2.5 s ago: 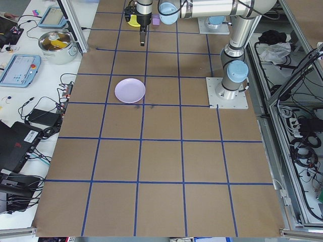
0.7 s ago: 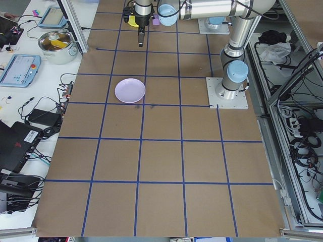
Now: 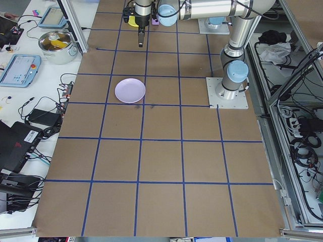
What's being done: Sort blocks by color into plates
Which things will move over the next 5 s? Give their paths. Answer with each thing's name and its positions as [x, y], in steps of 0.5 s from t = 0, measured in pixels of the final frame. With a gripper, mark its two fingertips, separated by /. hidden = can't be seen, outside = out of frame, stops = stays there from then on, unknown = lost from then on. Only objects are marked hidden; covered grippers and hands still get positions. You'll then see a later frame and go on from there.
purple block: [156, 20] [156, 31] [157, 42] [157, 53] [155, 57] stops
left gripper: [141, 47]/[141, 43] [141, 47]/[141, 43] [141, 48]/[142, 44] [141, 49]/[142, 44] [143, 51]/[144, 47] [145, 52]/[145, 48] [147, 51]/[146, 48] [149, 51]/[147, 47] [150, 54]/[148, 50] [152, 58]/[149, 54] [154, 62]/[151, 57]
right gripper: [155, 22]/[155, 18] [156, 33]/[155, 29] [157, 44]/[156, 40] [158, 54]/[156, 50] [156, 53]/[155, 49] outside outside outside outside outside outside

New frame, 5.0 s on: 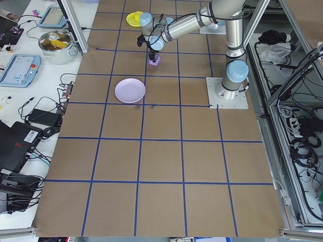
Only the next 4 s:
purple block: [154, 59] [154, 59] [147, 62] [137, 65] [131, 72] [128, 82] [128, 86] [129, 89] [130, 91]
left gripper: [154, 62]/[151, 57] [154, 62]/[151, 58] [147, 64]/[144, 60] [137, 66]/[135, 62] [130, 73]/[129, 69] [126, 84]/[126, 79] [130, 76]/[130, 71] [136, 65]/[136, 60] [140, 58]/[139, 53]

